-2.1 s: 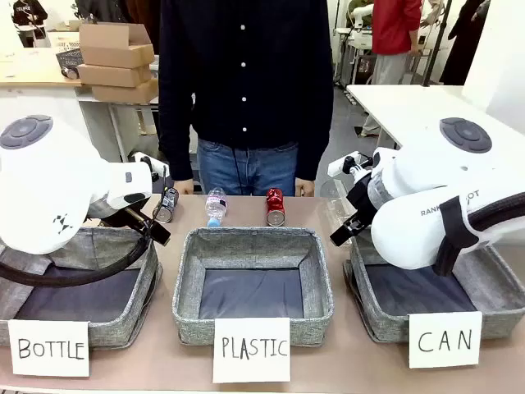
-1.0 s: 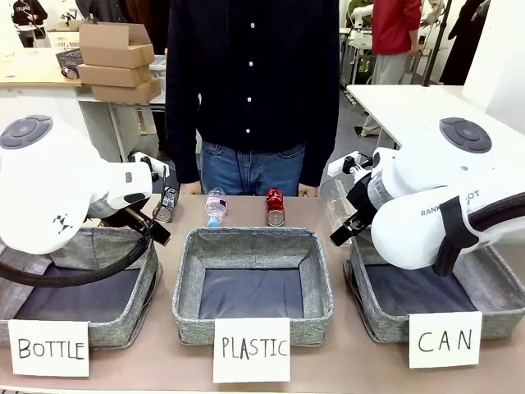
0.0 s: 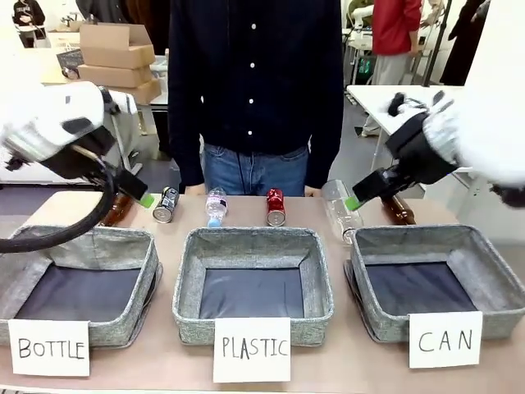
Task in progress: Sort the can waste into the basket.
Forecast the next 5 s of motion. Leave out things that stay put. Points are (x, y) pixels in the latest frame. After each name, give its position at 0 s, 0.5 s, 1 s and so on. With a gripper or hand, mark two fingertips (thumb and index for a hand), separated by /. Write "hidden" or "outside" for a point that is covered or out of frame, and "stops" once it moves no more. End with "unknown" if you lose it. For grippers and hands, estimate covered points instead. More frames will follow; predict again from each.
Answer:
large clear plastic bottle: (342, 212) (342, 212) (342, 212) (334, 194) (304, 122) hidden hidden (249, 292) stops
hand on the left: (204, 199)/(198, 205) (204, 199)/(198, 205) (204, 198)/(198, 205) (204, 197)/(198, 203) (202, 195)/(195, 202) (200, 195)/(194, 202) (196, 194)/(189, 201) (191, 193)/(185, 199) outside outside outside
hand on the right: (305, 198)/(312, 204) (301, 180)/(304, 190) (302, 173)/(308, 184) (312, 182)/(337, 186) (278, 100)/(293, 99) (272, 25)/(284, 27) (257, 152)/(277, 164) (241, 278)/(270, 301) (270, 226)/(285, 238) (286, 194)/(292, 199) (281, 194)/(288, 199)
robot's left gripper: (148, 204)/(117, 190) (108, 168)/(108, 185) (96, 158)/(99, 188) (91, 151)/(98, 183) (114, 167)/(96, 188) (125, 197)/(95, 206) (142, 181)/(112, 190) (181, 193)/(153, 198) (182, 212)/(153, 215) (174, 213)/(166, 214) (178, 213)/(163, 215)
robot's right gripper: (379, 197)/(349, 204) (418, 175)/(416, 142) (441, 163)/(448, 120) (450, 161)/(460, 116) stops

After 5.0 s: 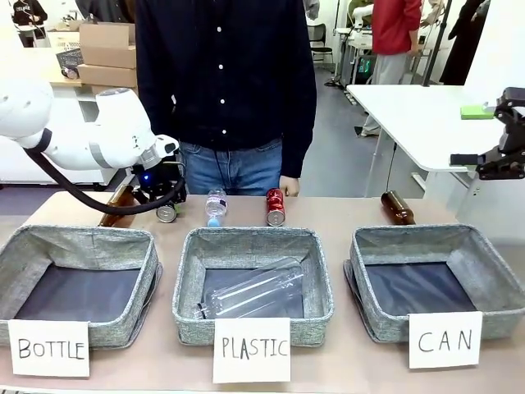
black and silver can: (168, 204) (163, 195) (126, 203) (94, 222) (180, 208) (366, 194) (440, 242) (426, 263) (413, 283) (404, 295) (404, 295)
brown glass bottle: (399, 210) (399, 210) (399, 210) (383, 198) (330, 130) (256, 3) stops
hand on the right: (281, 194)/(288, 199) (302, 190)/(302, 196) (362, 192)/(374, 196) (369, 203)/(398, 202) (318, 130)/(339, 133) (253, 2)/(256, 16) (249, 0)/(253, 9) stops
robot's left gripper: (178, 213)/(163, 215) (173, 207)/(160, 209) (140, 204)/(127, 207) (97, 238)/(88, 237) (150, 214)/(142, 212) (350, 216)/(341, 203) (433, 263)/(422, 246) (418, 245)/(400, 225) (426, 255)/(405, 231) (381, 268)/(358, 243) (262, 241)/(241, 235)
robot's right gripper: (450, 159)/(460, 114) (450, 159)/(460, 114) (449, 159)/(459, 114) (449, 160)/(459, 114) (519, 135)/(523, 93) outside outside outside outside outside outside

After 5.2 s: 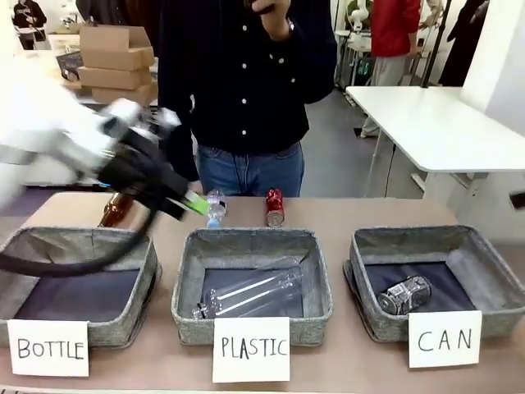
brown glass bottle: (255, 1) hidden hidden hidden hidden (86, 291) stops
brown glass bottle: (116, 208) (116, 208) (116, 208) (116, 208) (116, 208) (116, 208) (116, 208) (116, 208) (116, 208) (128, 200) (142, 191)
hand on the left: (201, 196)/(194, 203) (199, 127)/(192, 130) (197, 57)/(189, 58) (188, 21)/(179, 21) (154, 117)/(138, 124) (120, 212)/(97, 227) (134, 221)/(114, 235) (159, 208)/(146, 218) (185, 195)/(177, 201) (175, 189)/(158, 195) (162, 186)/(135, 190)
hand on the right: (250, 0)/(253, 8) (268, 69)/(272, 76) (285, 139)/(291, 144) (299, 194)/(306, 198) (299, 193)/(305, 198) (298, 192)/(304, 198) outside outside outside outside outside
robot's left gripper: (203, 208)/(185, 214) (81, 142)/(91, 172) (107, 162)/(107, 186) stops
robot's right gripper: (511, 202)/outside (439, 184)/(450, 129) (449, 181)/(468, 126) (450, 182)/(470, 127) (437, 195)/(443, 146) (336, 210)/(303, 198) (333, 202)/(300, 193) (295, 194)/(266, 186) (290, 208)/(261, 204) (280, 213)/(267, 211) (274, 212)/(270, 212)

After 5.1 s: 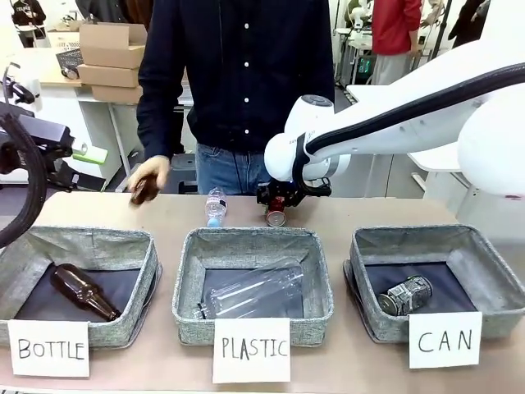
red can: (275, 207) (275, 203) (316, 197) (398, 220) (422, 230) (414, 254) (408, 272) stops
brown glass bottle: (85, 291) (85, 291) (85, 291) (85, 291) (84, 295) (71, 299) (61, 301) stops
brown glass bottle: (144, 190) hidden hidden (196, 112) (114, 241) (96, 284) (95, 293) stops
hand on the left: (160, 185)/(130, 189) (208, 32)/(195, 31) outside (182, 105)/(180, 134) (116, 225)/(98, 248) (109, 260)/(86, 283) (121, 247)/(100, 264) (162, 215)/(150, 225) (188, 195)/(181, 201) (201, 198)/(190, 205) (228, 205)/(206, 216)
hand on the right: outside (299, 193)/(306, 198) (297, 194)/(303, 199) (296, 196)/(303, 200) (296, 195)/(303, 198) (295, 195)/(302, 197) (291, 195)/(299, 197) (284, 195)/(291, 198) (281, 195)/(288, 198) (287, 195)/(295, 198) (299, 195)/(305, 199)
robot's right gripper: (275, 213)/(269, 212) (279, 211)/(266, 209) (315, 198)/(300, 198) (412, 226)/(397, 226) (434, 236)/(411, 236) (440, 235)/(409, 235) (443, 228)/(406, 224) (411, 183)/(394, 147) (409, 189)/(390, 154) stops

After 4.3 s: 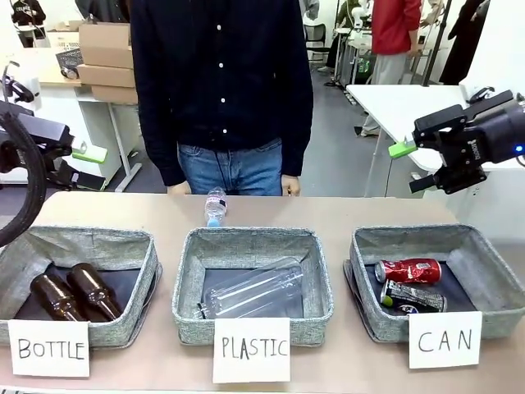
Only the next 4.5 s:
small plastic bottle with blue cap: (216, 208) (216, 208) (246, 90) hidden hidden (235, 253) (231, 273) stops
hand on the left: (190, 195)/(184, 201) (217, 202)/(200, 212) (247, 88)/(233, 86) outside outside (238, 250)/(235, 264) (218, 199)/(211, 210) (195, 191)/(188, 196) (187, 196)/(180, 201) (180, 198)/(174, 204)
hand on the right: (283, 195)/(290, 198) (294, 195)/(301, 198) (301, 195)/(308, 199) (302, 196)/(309, 200) (303, 195)/(309, 199) (303, 195)/(310, 197) (300, 195)/(307, 198) (290, 195)/(297, 199) (282, 195)/(289, 198) (281, 195)/(289, 198)

